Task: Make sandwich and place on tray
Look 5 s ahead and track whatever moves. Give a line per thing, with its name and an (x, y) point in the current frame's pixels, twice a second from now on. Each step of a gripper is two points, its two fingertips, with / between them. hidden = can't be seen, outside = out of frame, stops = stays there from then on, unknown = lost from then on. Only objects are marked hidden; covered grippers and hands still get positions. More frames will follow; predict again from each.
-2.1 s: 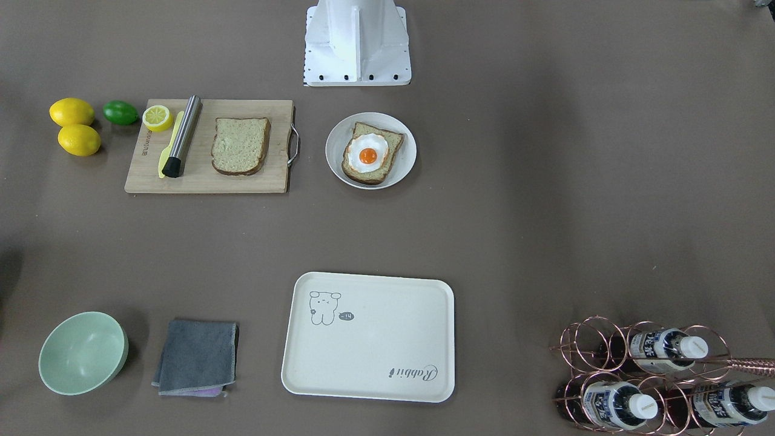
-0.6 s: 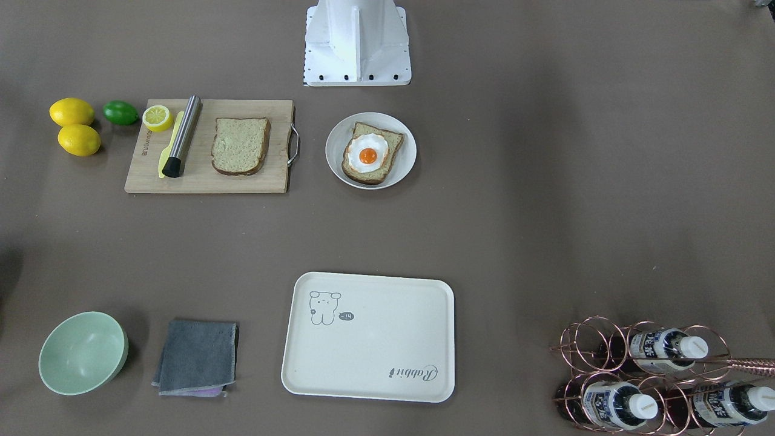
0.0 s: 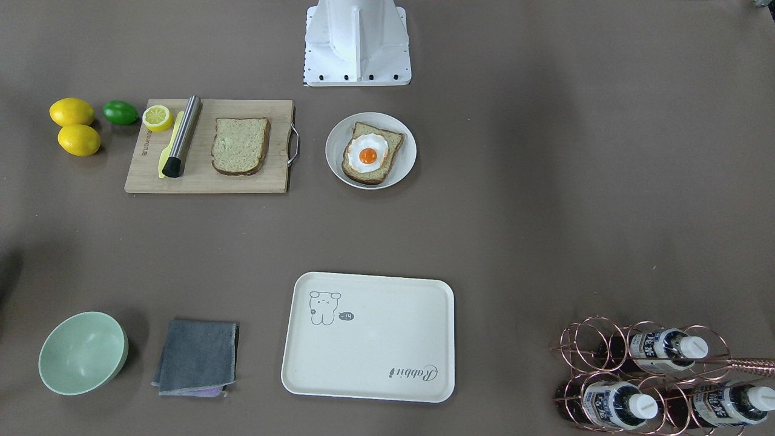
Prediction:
plain bread slice: (241, 145) (241, 145) (241, 145) (241, 145) (241, 145) (241, 145) (242, 145) (249, 145) (257, 144) (277, 141) (314, 134)
robot's right gripper: outside (31, 150)/outside (112, 146)/(68, 156) (175, 139)/(136, 148) (230, 141)/(195, 145) (235, 142)/(202, 145) (236, 143)/(208, 146) (234, 143)/(217, 144) (234, 141)/(228, 142) (258, 134)/(255, 135) (294, 128)/(292, 128)

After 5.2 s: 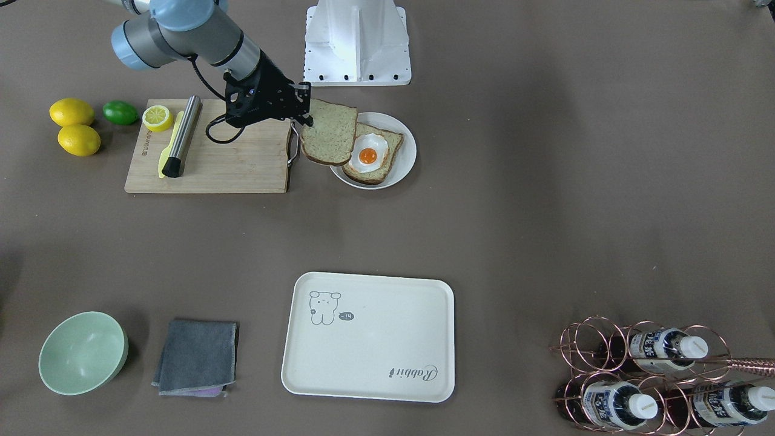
plain bread slice: (328, 132) (345, 136) (362, 140) (372, 143) stops
robot's left gripper: outside outside outside outside outside outside outside outside outside/(764, 116) (716, 139)/(677, 137) (598, 148)/(558, 142)
robot's right gripper: (309, 125)/(308, 126) (341, 123)/(339, 124) (350, 131)/(348, 132) (355, 135)/(353, 135) (358, 136)/(356, 137) (357, 137)/(356, 137) (358, 138)/(354, 138) (366, 136)/(339, 137) (343, 140)/(310, 141) (296, 153)/(261, 154) (226, 163)/(189, 168)

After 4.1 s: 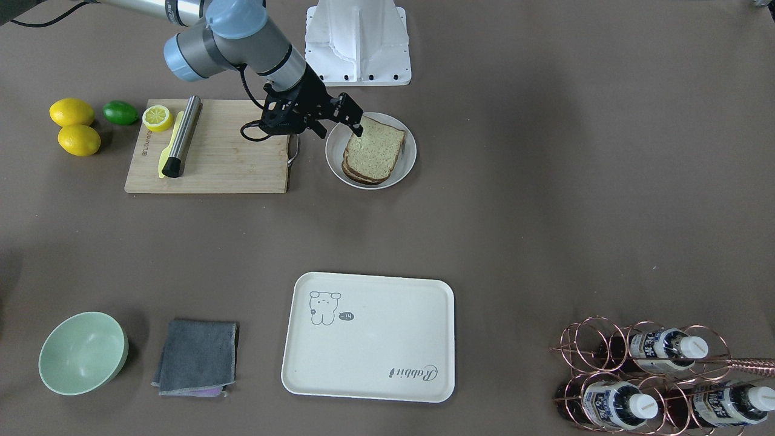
robot's left gripper: outside/(746, 123) (691, 143)/(652, 140) (571, 150)/(530, 144) (493, 157)/(455, 151) (452, 170)/(421, 163) (434, 170)/(411, 163) (425, 165)/(404, 158) (422, 164)/(405, 158) (418, 163)/(405, 159) (414, 163)/(407, 160) (408, 160)/(407, 160)
robot's right gripper: (332, 143)/(298, 143) (283, 155)/(248, 158) (207, 164)/(170, 170) (152, 164)/(114, 172) (140, 162)/(102, 170) stops

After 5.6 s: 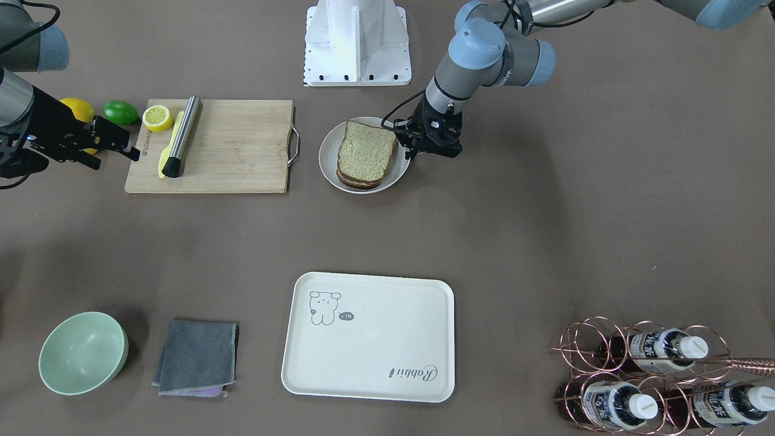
plain bread slice: (366, 151) (367, 194) (367, 237) (374, 277) (394, 307) (385, 316) (375, 326) (371, 330) stops
round white plate: (364, 155) (366, 196) (367, 238) (373, 276) (393, 304) (384, 314) (375, 323) (372, 328) stops
bread slice with egg topping: (364, 157) (366, 199) (368, 241) (375, 280) (394, 308) (385, 317) (376, 326) stops
robot's left gripper: (407, 163)/(406, 163) (415, 173)/(414, 173) (418, 212)/(416, 212) (432, 277)/(431, 277) (449, 314)/(448, 314) (431, 320)/(430, 320) (421, 319)/(420, 319) (429, 321)/(416, 322) (456, 286)/(416, 291) (502, 217)/(463, 223) (535, 184)/(492, 183)
robot's right gripper: (139, 158)/(101, 166) (137, 157)/(99, 165) (130, 143)/(92, 152) (126, 141)/(88, 150) (122, 142)/(84, 152) (119, 143)/(81, 152) (120, 143)/(82, 152) (123, 141)/(85, 151) (127, 136)/(90, 146) (123, 138)/(86, 149) (89, 153)/(47, 165)

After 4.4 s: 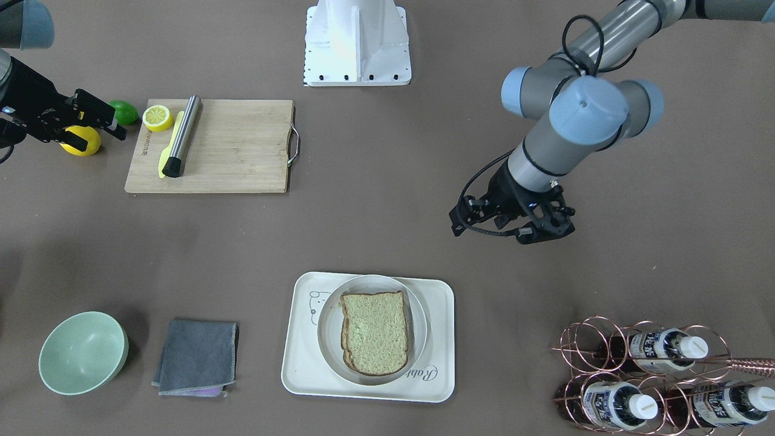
robot's left gripper: (494, 228)/(455, 234) (531, 186)/(488, 186) (606, 172)/(557, 166) (735, 160)/(677, 150) outside outside outside outside outside outside outside
robot's right gripper: (124, 137)/(87, 148) (98, 151)/(57, 162) (30, 160)/outside outside outside outside outside outside outside outside outside

